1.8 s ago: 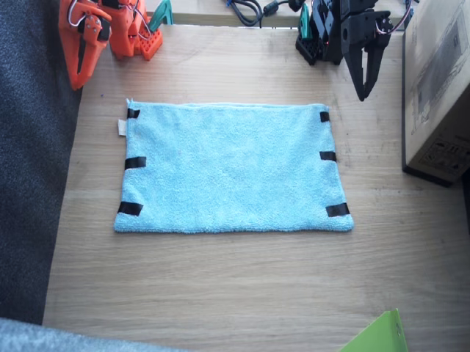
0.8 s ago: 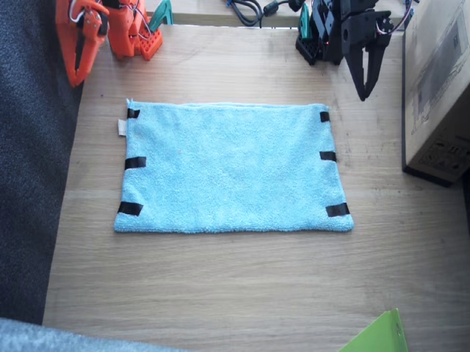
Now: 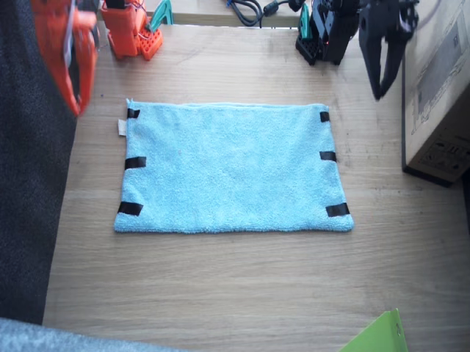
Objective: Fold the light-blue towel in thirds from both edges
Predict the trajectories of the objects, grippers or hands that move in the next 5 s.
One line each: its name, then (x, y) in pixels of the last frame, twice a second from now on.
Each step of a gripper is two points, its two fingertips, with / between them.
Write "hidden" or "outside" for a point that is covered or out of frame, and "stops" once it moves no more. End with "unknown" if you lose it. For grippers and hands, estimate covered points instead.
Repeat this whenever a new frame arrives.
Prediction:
left gripper: (76, 116)/(79, 113) (115, 142)/(119, 139) (121, 140)/(130, 136) (122, 137)/(134, 133) (122, 137)/(137, 132) (123, 138)/(138, 133) (123, 138)/(138, 133) stops
right gripper: (377, 100)/(380, 99) (360, 127)/(363, 125) (347, 127)/(354, 125) (339, 129)/(354, 130) (334, 132)/(354, 135) (328, 137)/(348, 141) (324, 138)/(344, 142) (324, 134)/(344, 139) (324, 131)/(343, 136) stops

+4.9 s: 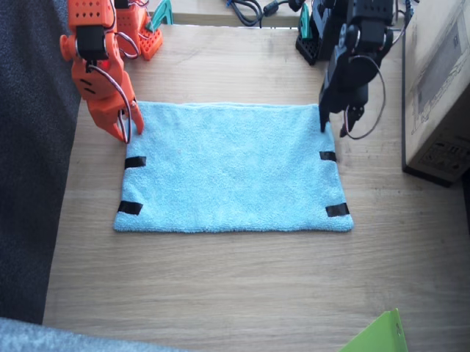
right gripper: (322, 132)/(341, 136) (322, 132)/(335, 134) (321, 131)/(329, 132) (322, 130)/(329, 131) (323, 127)/(336, 130) (322, 127)/(337, 132) (321, 128)/(333, 132) (320, 126)/(325, 128) (325, 135)/(339, 139) (321, 141)/(335, 145) (321, 142)/(327, 141)

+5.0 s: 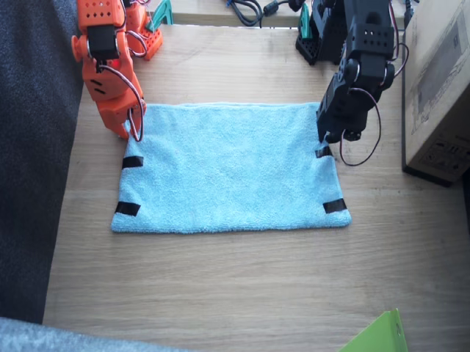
light-blue towel: (230, 168) (231, 166) (234, 165) (242, 164) (250, 164) (258, 163) (261, 163) (261, 162) (259, 161) (256, 159) (244, 162)
left gripper: (127, 139)/(136, 135) (133, 134)/(141, 130) (143, 130)/(150, 126) (168, 129)/(174, 124) (193, 127)/(197, 123) (217, 129)/(220, 124) (230, 127)/(235, 116) (203, 123)/(213, 110) (154, 121)/(170, 110) stops
right gripper: (321, 142)/(327, 141) (321, 140)/(327, 138) (320, 138)/(327, 136) (320, 138)/(327, 136) (320, 138)/(327, 136) (320, 138)/(327, 136) (320, 138)/(327, 136) (317, 130)/(324, 130) (313, 118)/(320, 118) (297, 98)/(303, 100) (269, 103)/(273, 107)

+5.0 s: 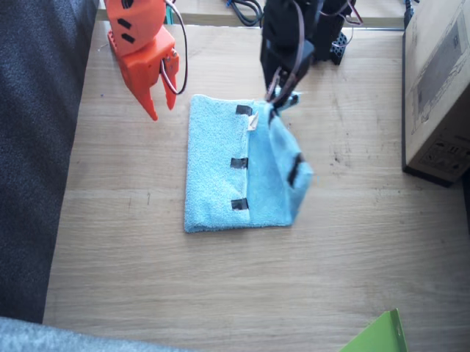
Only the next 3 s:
left gripper: (155, 120)/(170, 109) (158, 122)/(173, 111) (163, 122)/(178, 111) (139, 116)/(148, 109) (109, 107)/(113, 104) (97, 98)/(100, 96) (84, 89)/(88, 89)
right gripper: (269, 103)/(273, 107) (251, 115)/(255, 119) (242, 114)/(252, 129) (312, 106)/(321, 115) (381, 100)/(385, 98) (376, 100)/(379, 98) (370, 100)/(373, 98)

